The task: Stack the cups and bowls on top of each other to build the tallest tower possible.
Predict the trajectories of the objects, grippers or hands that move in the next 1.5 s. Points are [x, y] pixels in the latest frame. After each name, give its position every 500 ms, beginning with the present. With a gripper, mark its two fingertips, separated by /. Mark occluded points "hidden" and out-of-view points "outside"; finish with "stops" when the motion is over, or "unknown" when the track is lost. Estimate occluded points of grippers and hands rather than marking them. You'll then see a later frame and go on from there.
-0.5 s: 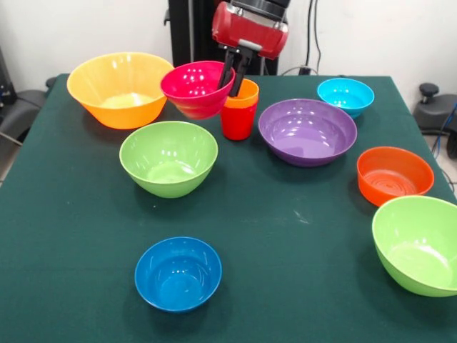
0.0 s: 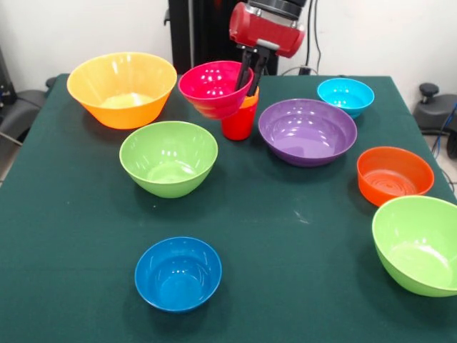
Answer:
pink bowl: [216, 89] [224, 89] [223, 82] [230, 78]
gripper: [246, 94]/[246, 94] [256, 94]/[256, 94] [252, 89]/[252, 89] [259, 85]/[259, 85]

